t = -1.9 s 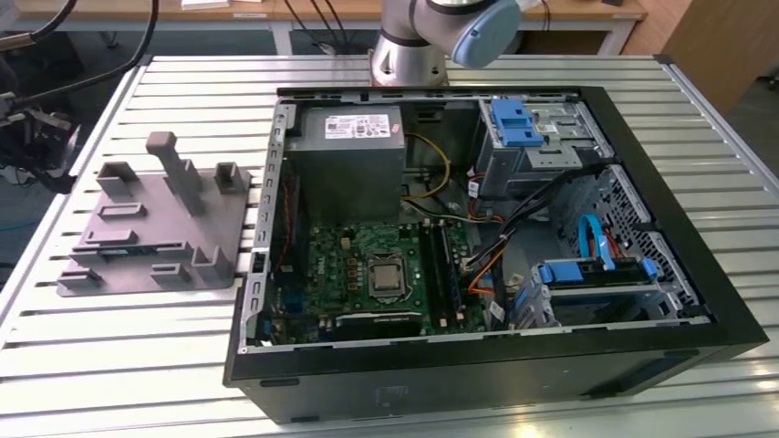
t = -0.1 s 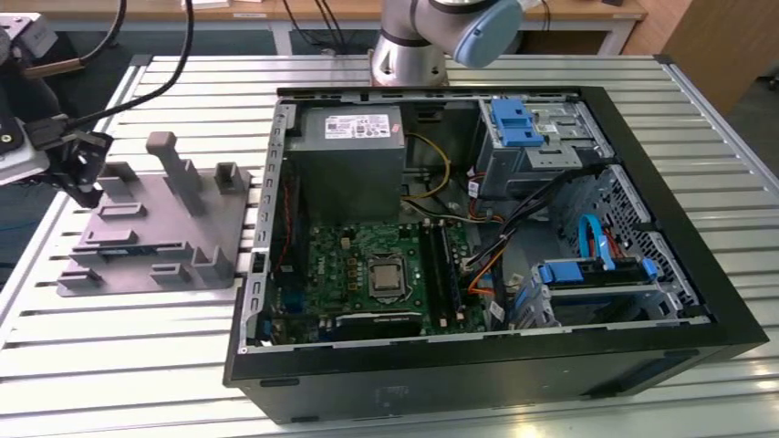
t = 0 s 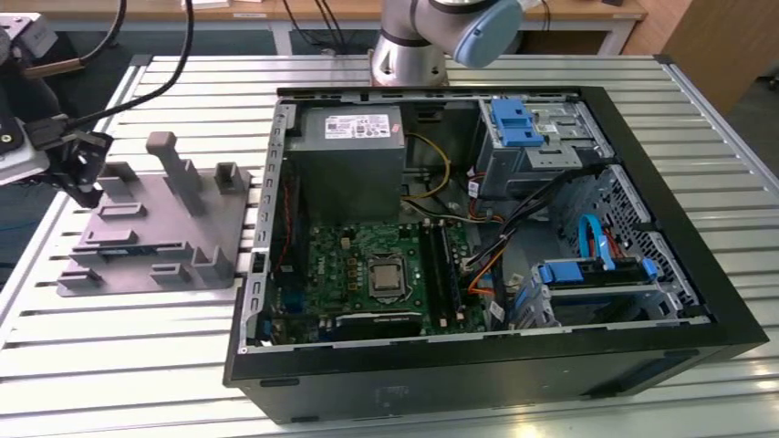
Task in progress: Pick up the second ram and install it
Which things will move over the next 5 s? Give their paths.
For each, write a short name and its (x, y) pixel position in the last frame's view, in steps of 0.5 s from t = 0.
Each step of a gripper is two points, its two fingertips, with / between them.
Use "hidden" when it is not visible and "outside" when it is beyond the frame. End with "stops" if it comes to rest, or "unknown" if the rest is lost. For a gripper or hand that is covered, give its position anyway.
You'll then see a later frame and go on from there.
gripper: (97, 204)/(97, 204) (107, 209)/(107, 209) (109, 217)/(109, 217) (113, 226)/(112, 226) (121, 221)/(121, 221) (118, 218)/(118, 218) (119, 219)/(119, 219) (120, 222)/(120, 222) (124, 223)/(124, 223) (128, 225)/(127, 225) (128, 232)/(127, 232)

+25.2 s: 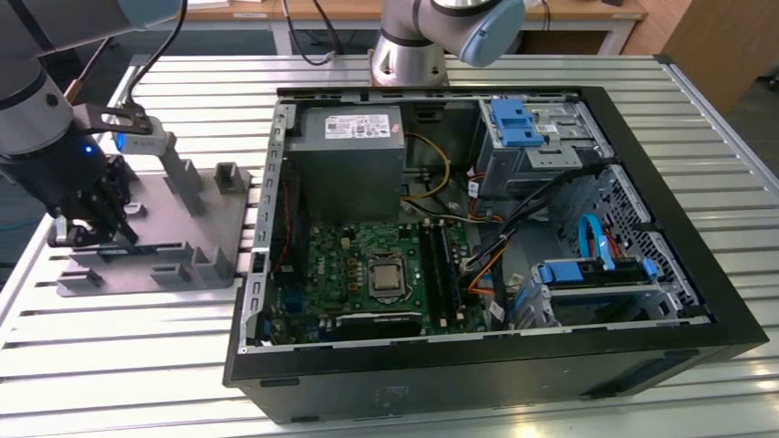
gripper: (130, 243)/(130, 243) (128, 244)/(128, 244) (127, 246)/(127, 246) (127, 246)/(127, 246) (129, 243)/(126, 249) (131, 237)/(124, 256) (132, 234)/(125, 256) (134, 238)/(127, 259) (136, 240)/(129, 261) stops

